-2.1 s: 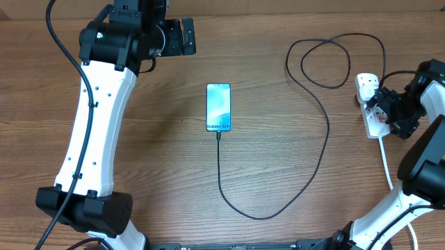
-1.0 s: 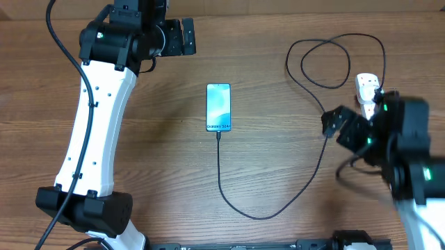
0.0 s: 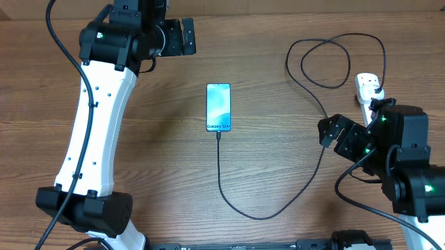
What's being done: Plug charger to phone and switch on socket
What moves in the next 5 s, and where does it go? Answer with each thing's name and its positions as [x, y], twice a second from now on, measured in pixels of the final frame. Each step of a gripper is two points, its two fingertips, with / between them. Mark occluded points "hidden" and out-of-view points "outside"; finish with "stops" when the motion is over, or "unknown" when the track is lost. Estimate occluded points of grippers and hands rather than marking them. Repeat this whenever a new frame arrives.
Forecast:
robot's left gripper: [154, 41]/[193, 37] [154, 41]/[193, 37] [154, 41]/[193, 37] [154, 41]/[193, 37] [154, 41]/[193, 37] [154, 41]/[193, 37] [154, 41]/[193, 37] [154, 41]/[193, 37] [154, 41]/[193, 37] [154, 41]/[193, 37] [149, 54]/[188, 51]
robot's right gripper: [322, 125]/[356, 141] [329, 133]/[367, 138] [318, 124]/[356, 118] [312, 140]/[352, 129] [312, 140]/[350, 131] [312, 143]/[350, 136] [317, 141]/[354, 137] stops

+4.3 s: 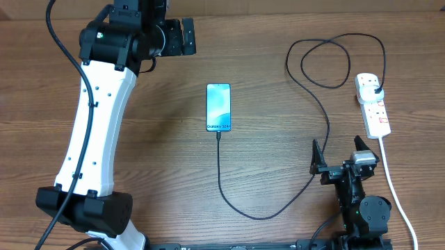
robot's left gripper: [154, 41]/[193, 37] [154, 42]/[193, 38] [140, 87]/[178, 84] [112, 148]/[150, 142] [115, 158]/[155, 157] [119, 149]/[157, 149] [111, 153]/[149, 151] [111, 148]/[149, 146] [111, 148]/[149, 146] [107, 150]/[145, 145] [108, 149]/[146, 145]

